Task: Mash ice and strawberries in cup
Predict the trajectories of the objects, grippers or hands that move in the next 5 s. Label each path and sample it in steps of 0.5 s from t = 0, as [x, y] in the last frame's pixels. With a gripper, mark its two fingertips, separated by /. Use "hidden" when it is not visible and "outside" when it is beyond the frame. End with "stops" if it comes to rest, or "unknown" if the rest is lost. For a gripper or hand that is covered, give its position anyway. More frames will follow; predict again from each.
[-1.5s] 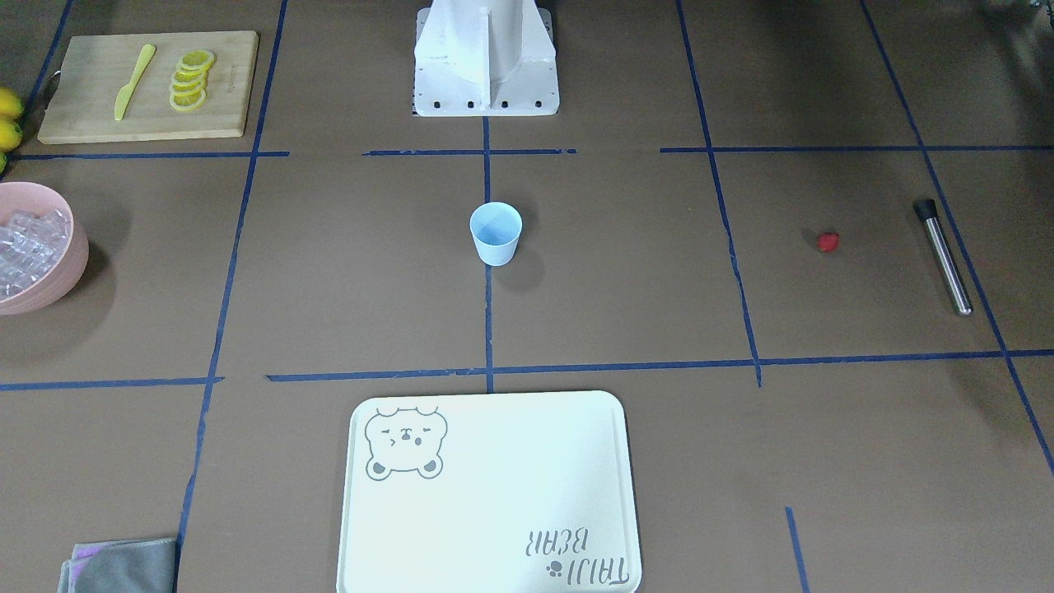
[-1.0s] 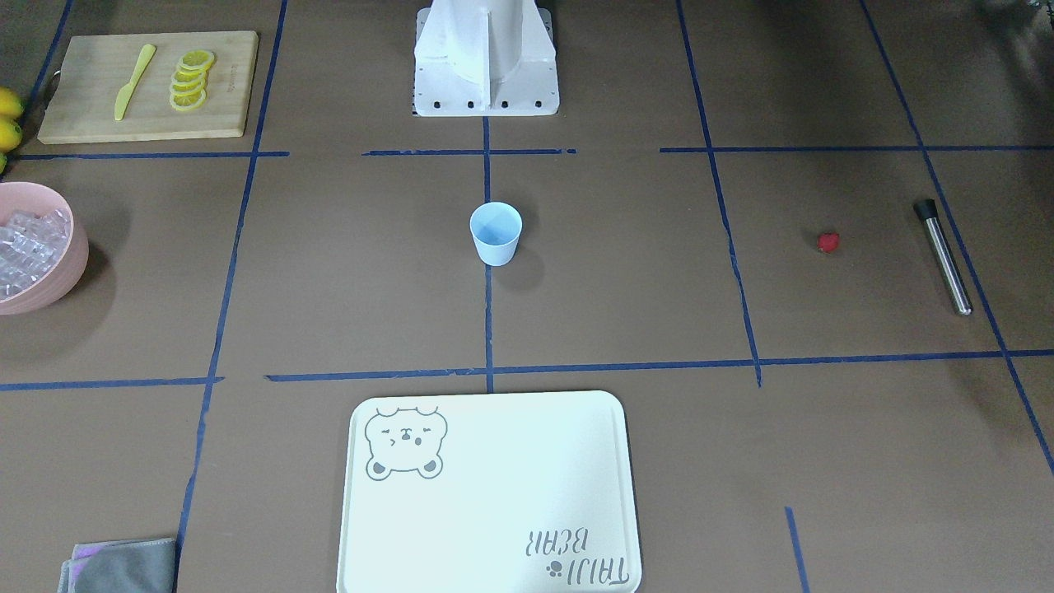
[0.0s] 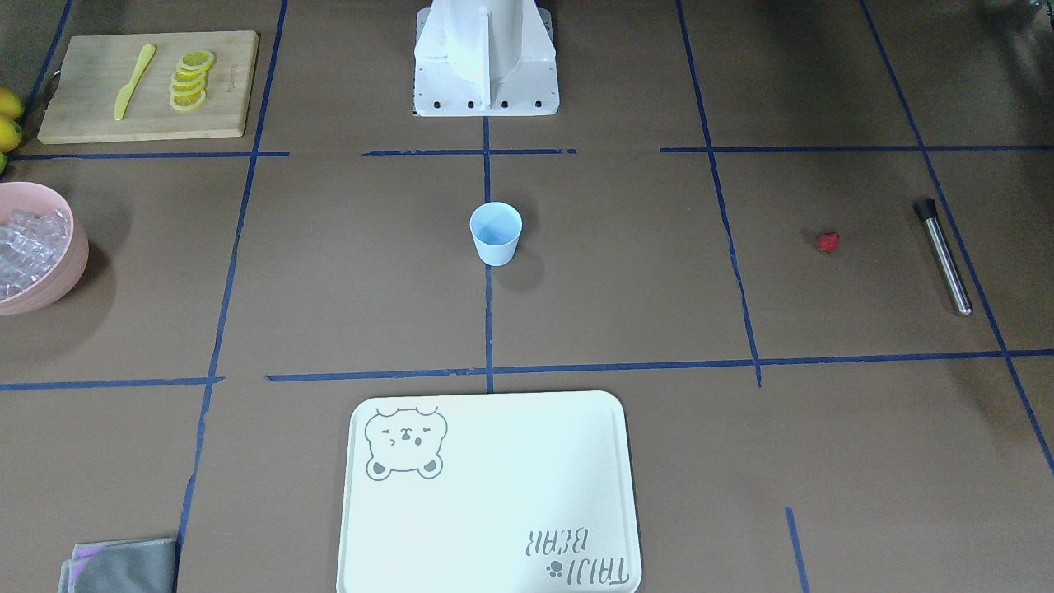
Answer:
robot's right gripper: outside outside outside [3, 278]/outside [10, 272]/outside [14, 261]/outside [21, 264]/outside [21, 263]/outside [12, 264]/outside [2, 261]/outside [3, 244]/outside

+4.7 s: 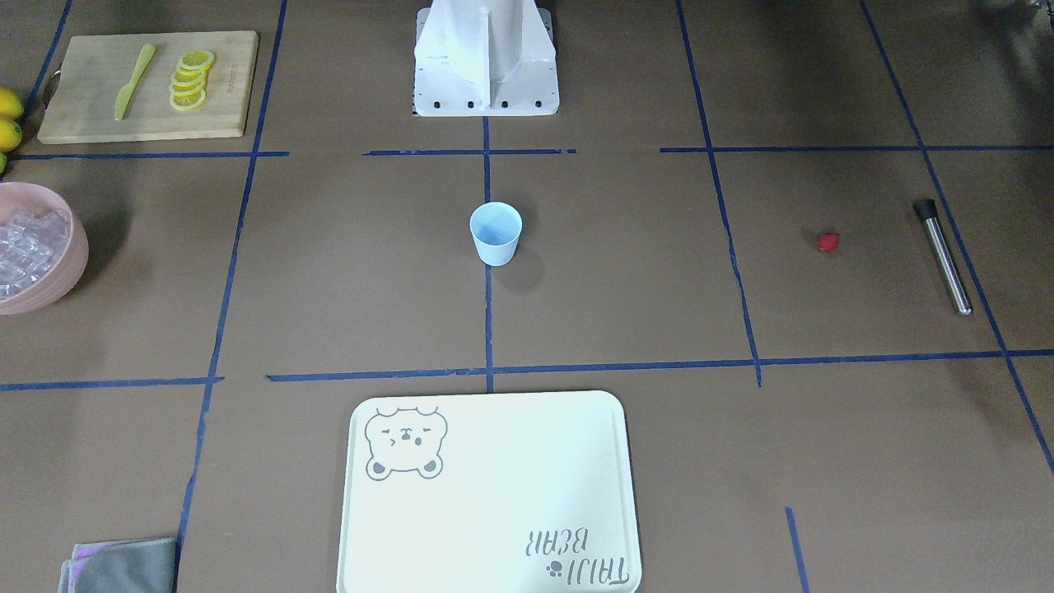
clear ice cube: hidden hidden hidden [351, 232] [400, 227] [453, 221] [497, 216] hidden hidden hidden hidden
robot's right gripper: outside [33, 246]/[8, 251] [167, 244]/[142, 249] [349, 227]/[326, 232] [474, 212]/[453, 214] [511, 212]/[490, 212] [509, 214]/[488, 214] [524, 211]/[469, 213] [466, 244]/[400, 250] [301, 267]/[227, 285] [111, 247]/[33, 277]

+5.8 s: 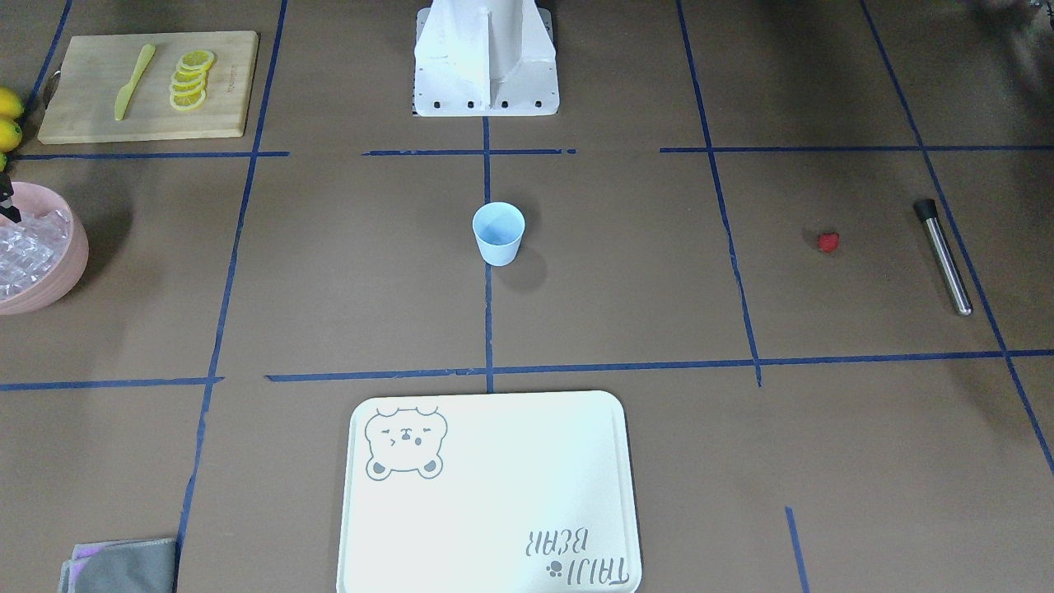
clear ice cube: [13, 244] [13, 244] [13, 244] [13, 244] [13, 244] [13, 244] [31, 244] [170, 235] [380, 214] [427, 221] [461, 230]
robot's right gripper: [20, 224]/outside [41, 228]/outside [49, 229]/outside [47, 236]/[4, 255] [38, 242]/[21, 249] [20, 238]/[1, 245] [56, 244]/[35, 248] [229, 234]/[210, 237] [399, 218]/[381, 217] [493, 213]/[476, 212] [506, 223]/[491, 221]

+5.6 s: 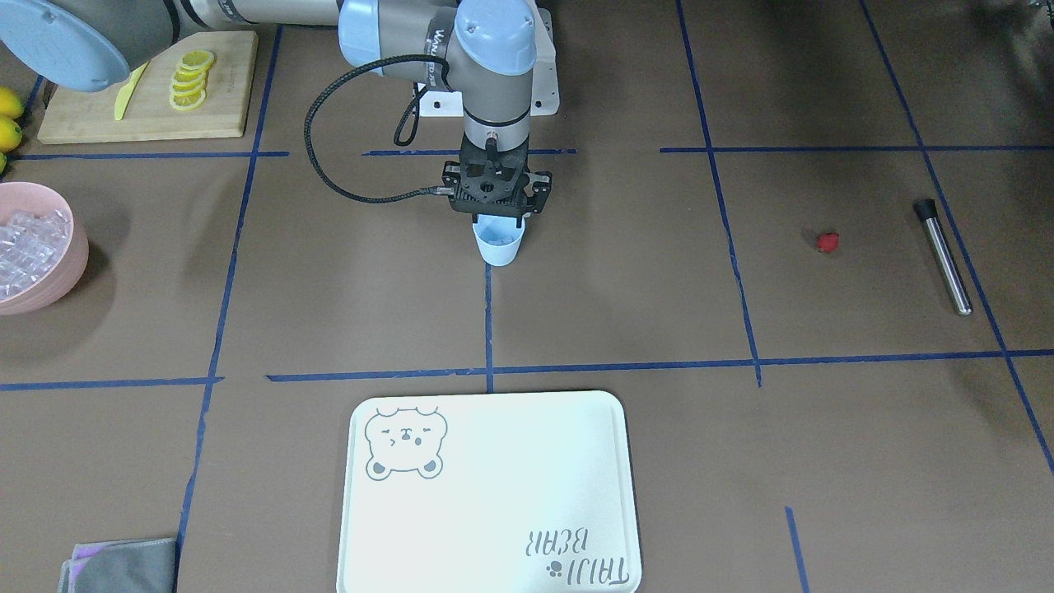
robot's right gripper: [519, 223]/[476, 218] [505, 234]/[442, 231] [346, 244]/[276, 251] [116, 238]/[38, 257] [12, 217]/outside outside [14, 226]/outside [31, 225]/outside [34, 226]/outside [20, 233]/outside [15, 233]/outside

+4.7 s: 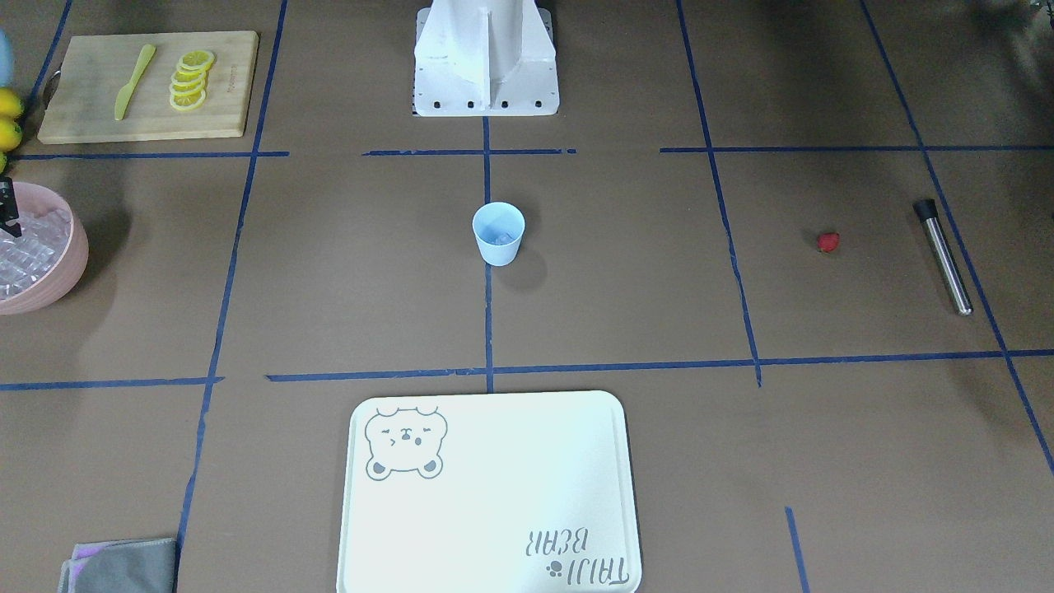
clear ice cube: [5, 237] [2, 237] [47, 237] [188, 235] [325, 233] [423, 224] [483, 223] [491, 231] [497, 237] hidden [497, 237]
robot's right gripper: [18, 233]/outside [8, 232]/outside [34, 248]/[10, 254] [188, 255]/[167, 260] [356, 227]/[336, 230] [465, 218]/[445, 218] [503, 219]/[484, 218] [517, 218]/[481, 218] [521, 226]/[459, 228] [456, 274]/[384, 277] [252, 340]/[170, 352]

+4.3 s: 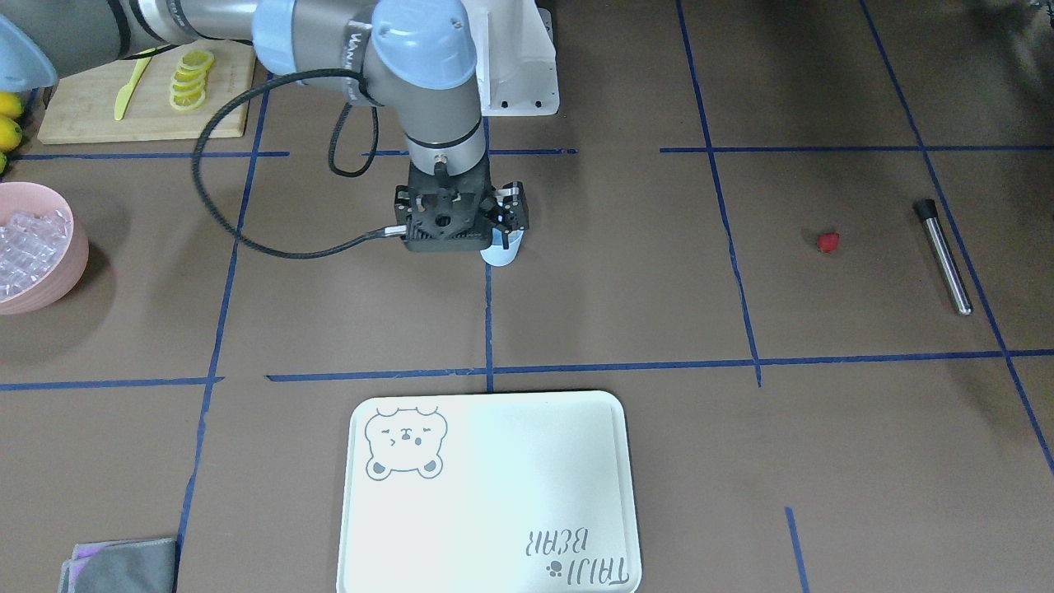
robot's left gripper: outside/[1052, 224] outside outside outside outside outside/[1021, 245] [971, 248]/[915, 241] [883, 242]/[831, 239] [861, 243]/[811, 240] [853, 244]/[804, 241] [838, 245]/[805, 243]
robot's right gripper: [490, 254]/[421, 257] [350, 317]/[273, 324] [68, 342]/outside outside outside outside outside stops

